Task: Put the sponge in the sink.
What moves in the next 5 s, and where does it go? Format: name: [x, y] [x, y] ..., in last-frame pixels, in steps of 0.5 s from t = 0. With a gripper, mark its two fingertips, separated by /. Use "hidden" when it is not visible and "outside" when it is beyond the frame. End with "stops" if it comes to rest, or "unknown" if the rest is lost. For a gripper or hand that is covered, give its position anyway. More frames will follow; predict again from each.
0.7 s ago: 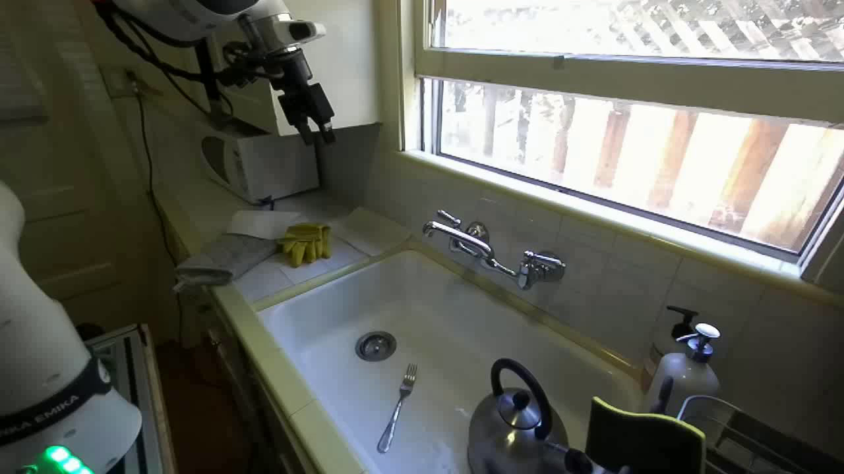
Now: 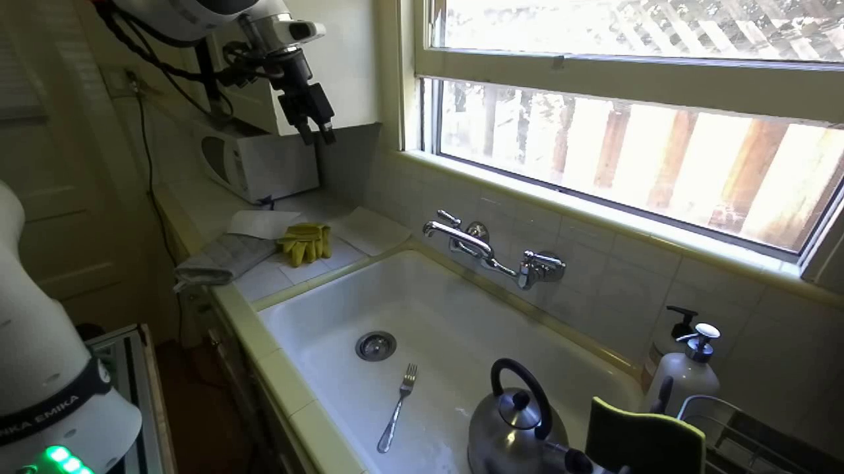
gripper: [333, 143]/[313, 144] [344, 151]/[328, 153] [396, 216]/[391, 214] [434, 285]/[443, 275] [467, 338]/[486, 323] [469, 339]/[488, 324] [488, 375]/[517, 356] [557, 422]/[588, 390] [606, 432]/[630, 393] [624, 437]/[639, 411] [641, 427]/[643, 421]

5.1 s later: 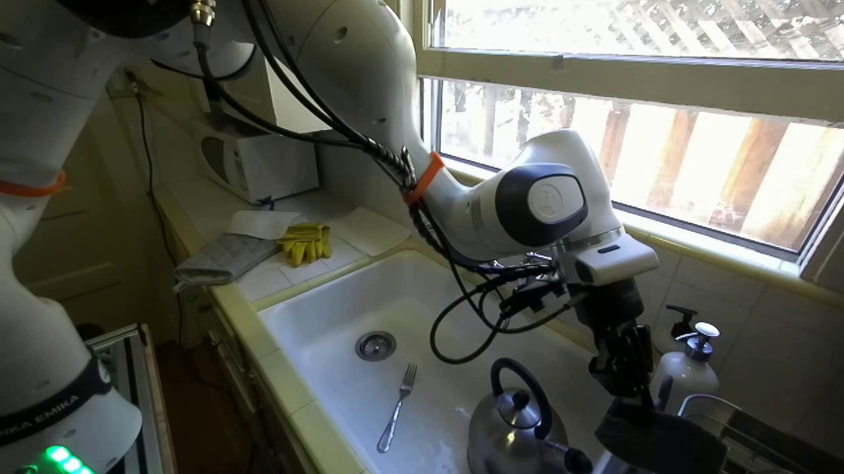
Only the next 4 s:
yellow-green sponge with dark scouring side: [661, 442] [657, 409] [587, 355] [513, 299] [466, 294] [442, 318] [432, 375] [425, 421] [425, 421]
gripper: [646, 422]/[648, 418] [646, 387]/[647, 384] [579, 317]/[580, 314] [504, 286]/[504, 284] [456, 287]/[455, 285] [443, 289]/[437, 283] [460, 300]/[438, 281] [460, 312]/[435, 286] [461, 308]/[436, 282]

